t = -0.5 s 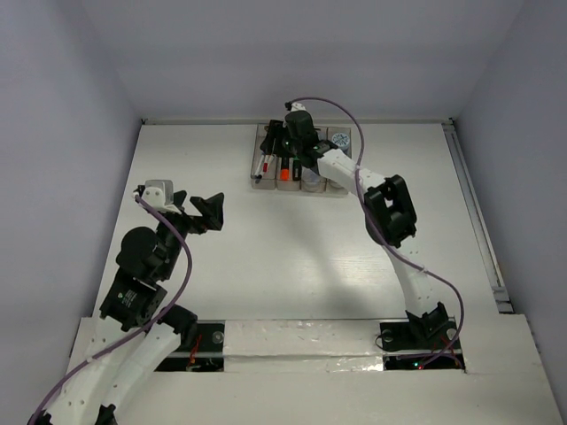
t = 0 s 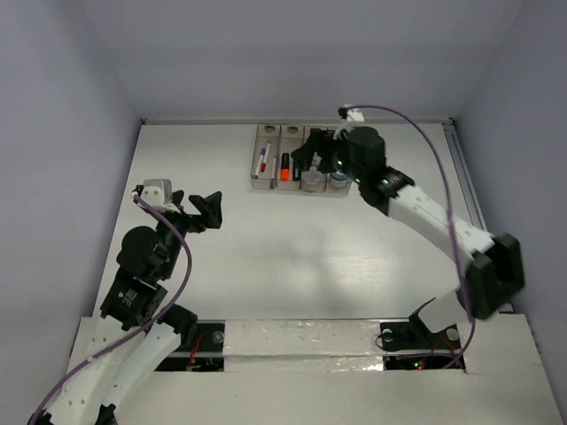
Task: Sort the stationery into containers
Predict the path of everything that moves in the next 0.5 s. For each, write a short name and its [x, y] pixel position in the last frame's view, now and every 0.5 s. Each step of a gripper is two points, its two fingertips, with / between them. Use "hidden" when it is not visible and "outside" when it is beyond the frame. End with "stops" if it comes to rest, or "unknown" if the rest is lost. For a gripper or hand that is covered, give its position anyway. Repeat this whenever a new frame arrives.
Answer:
right gripper: [292, 155]/[307, 145] [380, 184]/[406, 182]

